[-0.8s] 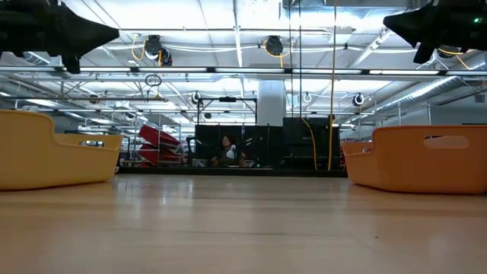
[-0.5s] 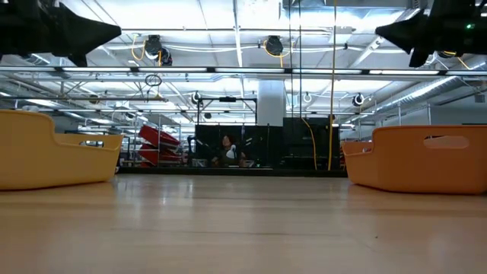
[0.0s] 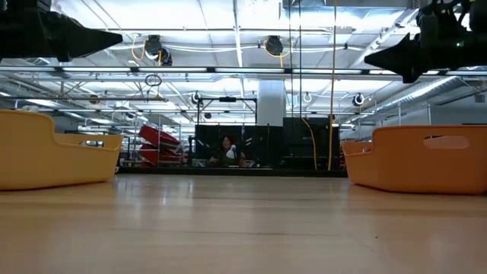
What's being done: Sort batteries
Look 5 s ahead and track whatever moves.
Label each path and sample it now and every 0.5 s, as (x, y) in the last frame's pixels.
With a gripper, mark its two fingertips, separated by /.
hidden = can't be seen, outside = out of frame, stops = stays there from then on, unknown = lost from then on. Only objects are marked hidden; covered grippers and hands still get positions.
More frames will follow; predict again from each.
robot's right gripper: (364, 58)/(364, 58) (364, 63)/(364, 63) (364, 61)/(364, 61) (372, 66)/(372, 66) (371, 81)/(371, 81) (369, 85)/(369, 85) stops

